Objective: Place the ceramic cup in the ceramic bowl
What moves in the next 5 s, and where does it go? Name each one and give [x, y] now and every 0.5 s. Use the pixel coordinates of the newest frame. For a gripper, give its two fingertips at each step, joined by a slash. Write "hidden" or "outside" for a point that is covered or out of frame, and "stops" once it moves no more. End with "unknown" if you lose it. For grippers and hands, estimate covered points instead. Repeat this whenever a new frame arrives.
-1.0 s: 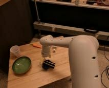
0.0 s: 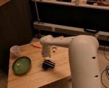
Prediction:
robot's right gripper: [41, 64]/[48, 57] [41, 64]/[48, 57] [41, 64]/[48, 57] [39, 59]/[47, 53] [32, 47]/[41, 42] [21, 39]/[31, 35] [14, 41]/[25, 36] [16, 45]/[26, 41] [15, 46]/[25, 42] [14, 47]/[24, 43] [13, 48]/[23, 45]

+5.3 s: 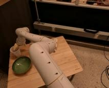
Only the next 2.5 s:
translucent white cup: [16, 51] [20, 51] [24, 50] [24, 52] [23, 56] [22, 60]
robot's right gripper: [15, 49]/[23, 46] [19, 49]/[22, 48] [25, 47]/[26, 47] [30, 50]/[31, 49] [24, 55]/[25, 54] [20, 60]/[26, 55]

